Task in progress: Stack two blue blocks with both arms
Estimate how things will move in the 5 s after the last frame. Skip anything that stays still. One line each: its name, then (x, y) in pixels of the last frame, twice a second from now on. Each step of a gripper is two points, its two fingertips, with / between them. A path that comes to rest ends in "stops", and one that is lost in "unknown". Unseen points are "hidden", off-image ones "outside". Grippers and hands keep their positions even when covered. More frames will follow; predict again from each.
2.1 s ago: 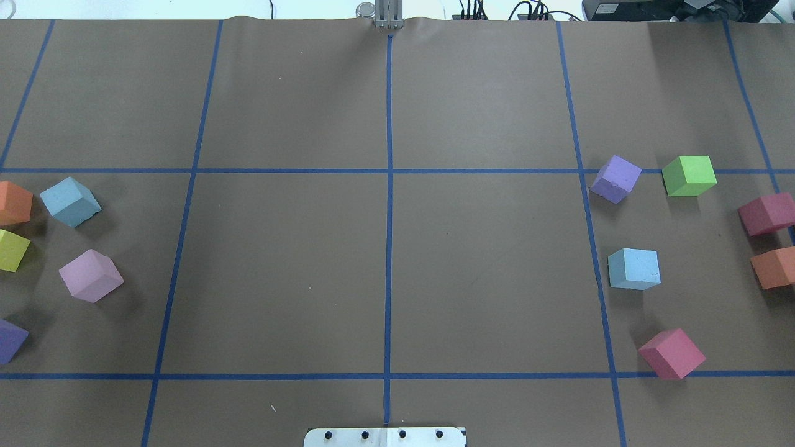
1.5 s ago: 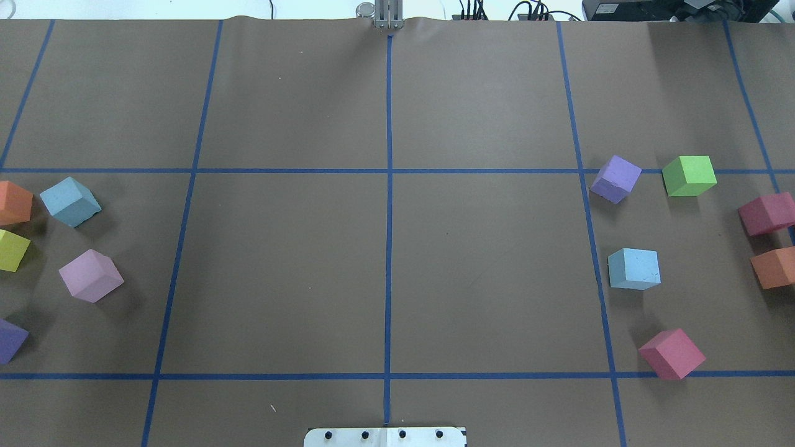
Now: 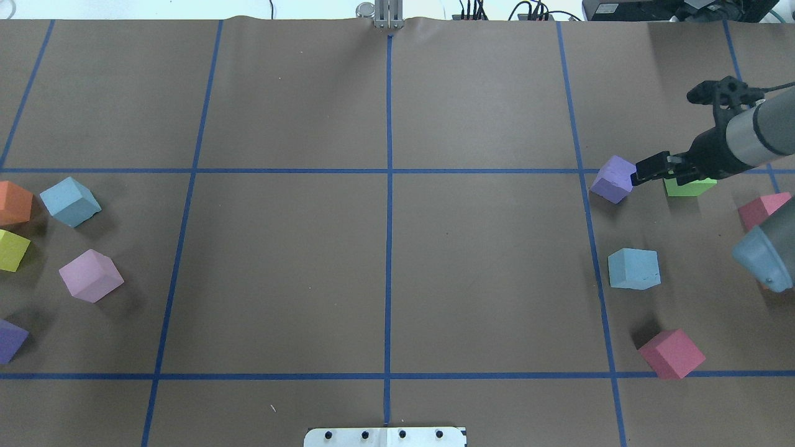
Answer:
robot's right gripper: (636, 180)/(677, 179) (622, 223)/(663, 223) (623, 243)/(666, 246) (649, 258)/(695, 262) (623, 258)/(670, 263) (617, 266)/(663, 269) (609, 278)/(655, 279) (607, 280)/(652, 279) (613, 273)/(659, 271) (606, 265)/(651, 263) (606, 263)/(648, 261)

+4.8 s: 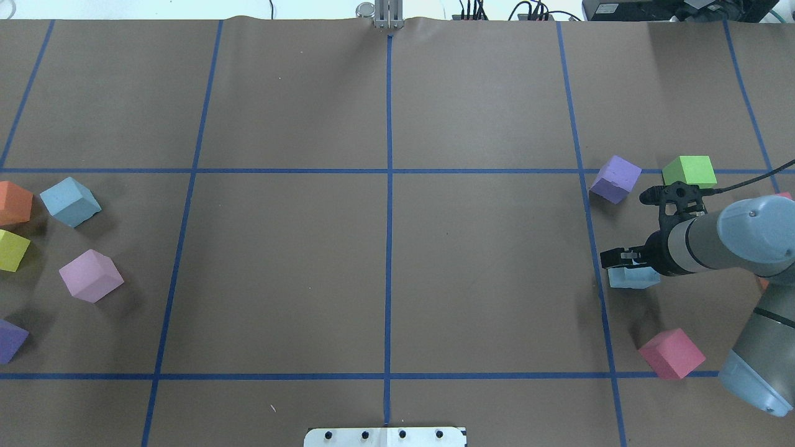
light blue block: (634, 268) (631, 267) (596, 253) (556, 236) (517, 220) (474, 218) (430, 220) (395, 224) (385, 230) stops
robot's right gripper: (605, 263)/(649, 261) (608, 263)/(644, 261) (610, 264)/(641, 262) (587, 237)/(619, 238) (505, 210)/(539, 211) (433, 204)/(467, 205) (396, 208)/(429, 208) (379, 221)/(411, 220) (370, 225)/(402, 225) (367, 226)/(404, 226) (366, 218)/(412, 217)

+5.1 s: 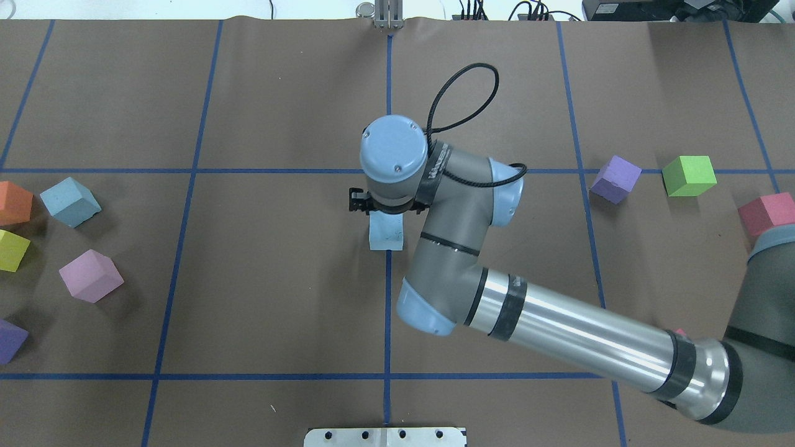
robot's left gripper: outside outside outside (22, 132)/(45, 165) (45, 144)/(64, 176) (57, 157)/(77, 188) (52, 168)/(71, 198) (58, 178)/(77, 208) (62, 186)/(80, 216) (65, 187)/(82, 215) (68, 191)/(83, 213)
robot's right gripper: (371, 211)/(416, 210) (472, 133)/(518, 130) (622, 85)/(668, 77) (772, 80)/outside outside outside outside outside stops

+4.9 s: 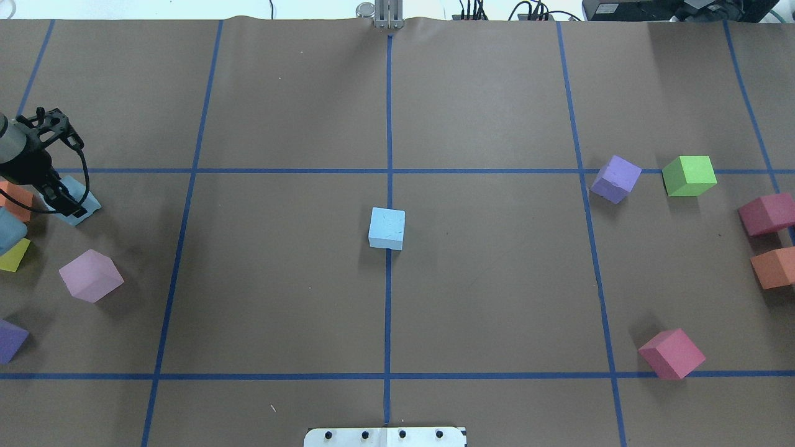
light blue block: (71, 201) (82, 196) (120, 176) (225, 182) (313, 203) (359, 210) (374, 202) (376, 205) (381, 211) stops
robot's left gripper: (67, 190)/(83, 214) (73, 192)/(85, 211) (114, 174)/(133, 187) (220, 176)/(249, 177) (305, 205)/(337, 202) (352, 212)/(384, 212) (363, 200)/(394, 204) (365, 203)/(395, 206) (368, 210)/(399, 212) stops

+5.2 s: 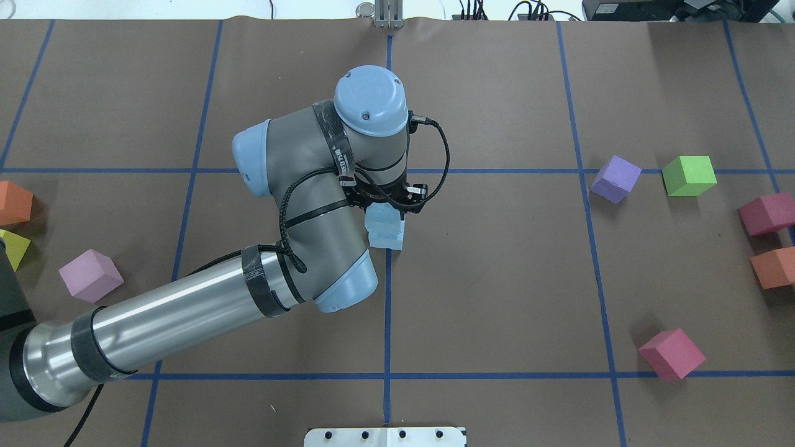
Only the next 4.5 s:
robot's left gripper: (371, 212)/(401, 215) (370, 218)/(401, 221) (371, 219)/(401, 223) (369, 221)/(403, 226) (367, 221)/(408, 226) (325, 177)/(376, 184) (134, 108)/(181, 118) outside outside outside

